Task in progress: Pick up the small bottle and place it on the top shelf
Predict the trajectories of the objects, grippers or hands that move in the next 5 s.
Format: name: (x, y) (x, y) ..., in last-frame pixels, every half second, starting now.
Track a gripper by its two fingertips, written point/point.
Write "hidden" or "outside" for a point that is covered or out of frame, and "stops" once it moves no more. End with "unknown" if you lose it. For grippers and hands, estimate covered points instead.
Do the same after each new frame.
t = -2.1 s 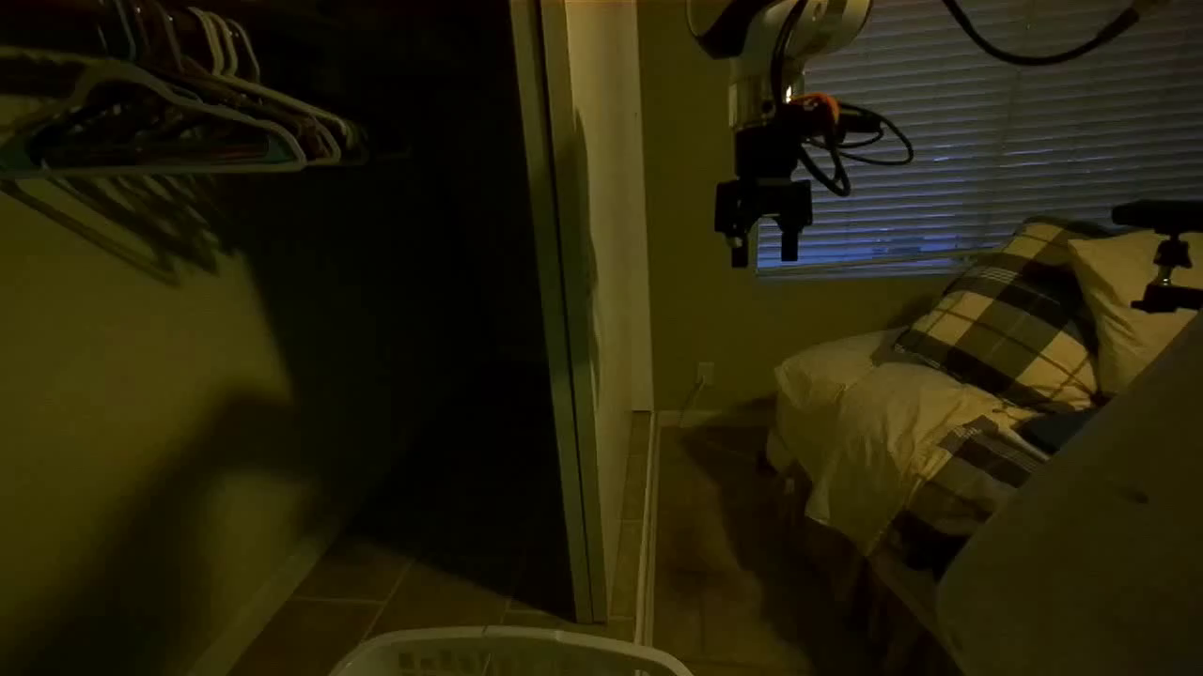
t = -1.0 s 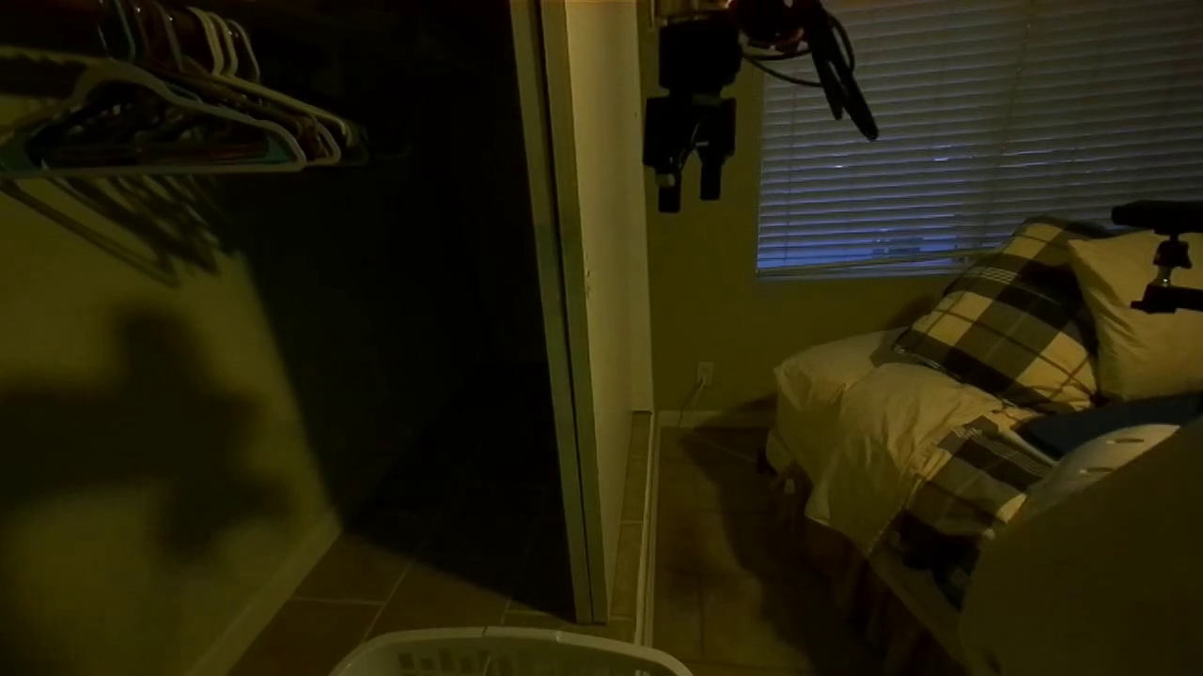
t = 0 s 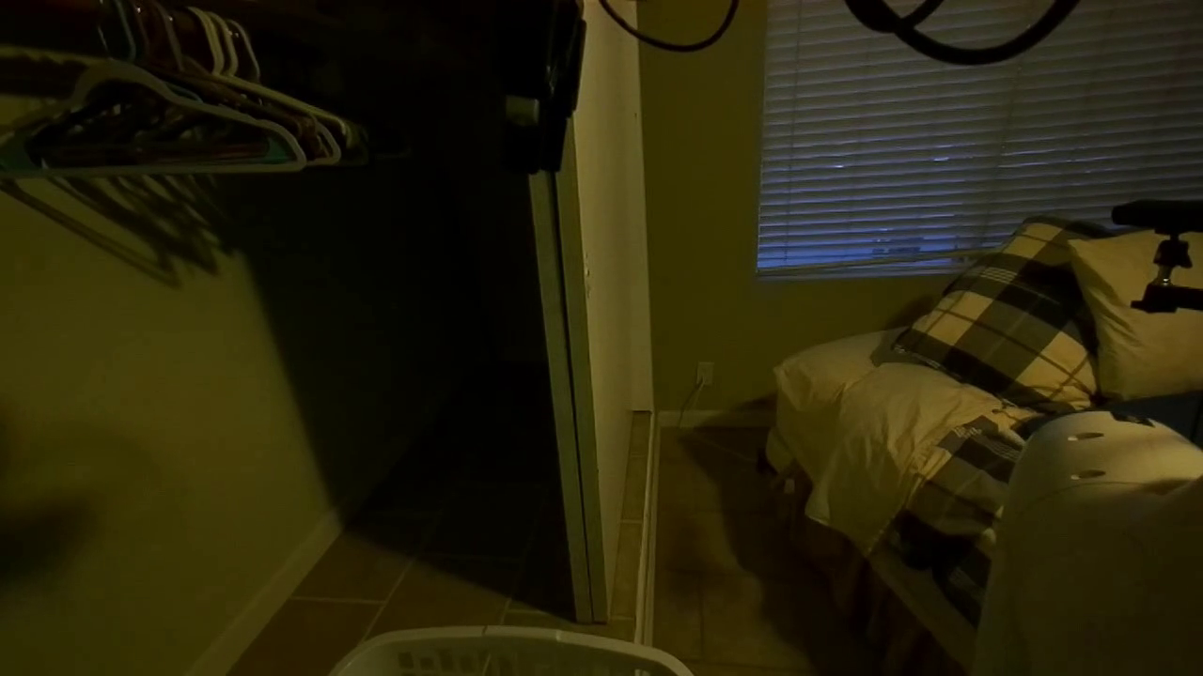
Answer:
gripper: (547, 168)/(521, 171) (528, 163)/(503, 166) (248, 28)/(178, 10) outside outside outside outside outside outside stops

